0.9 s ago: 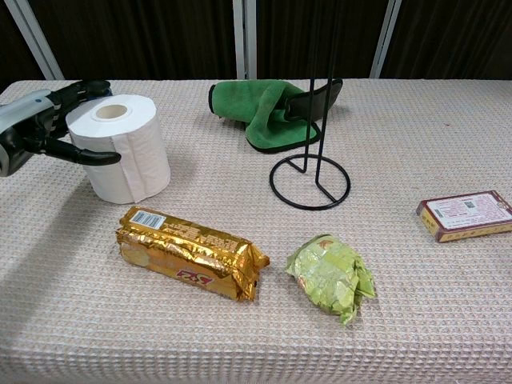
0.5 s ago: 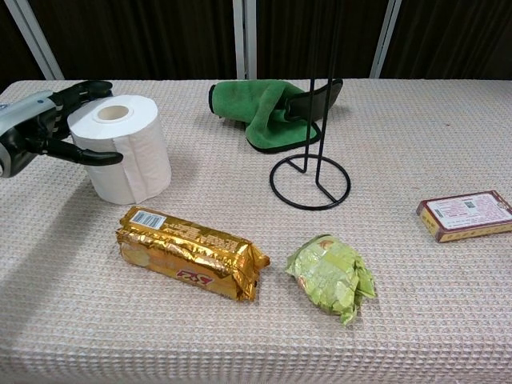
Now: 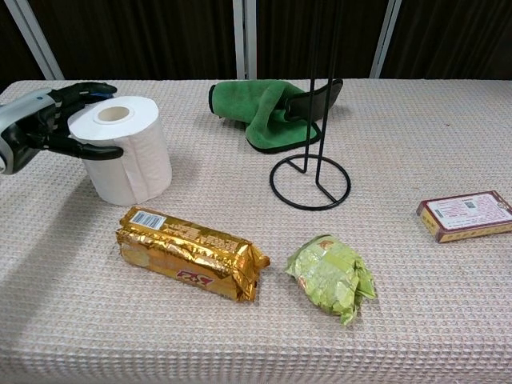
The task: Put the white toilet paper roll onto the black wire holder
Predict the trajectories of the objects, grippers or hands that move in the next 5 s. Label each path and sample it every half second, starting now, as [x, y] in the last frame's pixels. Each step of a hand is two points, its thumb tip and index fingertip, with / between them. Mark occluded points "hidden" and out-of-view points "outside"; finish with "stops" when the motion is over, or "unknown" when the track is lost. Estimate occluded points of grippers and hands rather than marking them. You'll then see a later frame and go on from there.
white toilet paper roll: [122, 150] [122, 133] hidden hidden hidden [286, 0] [317, 0] [317, 15] [315, 40] [311, 39] [312, 123]
five-fingered robot hand: [122, 152]/[115, 89] [118, 129]/[114, 78] outside outside outside outside outside outside [325, 16]/[304, 0] [322, 8]/[301, 0] [312, 10]/[292, 0]

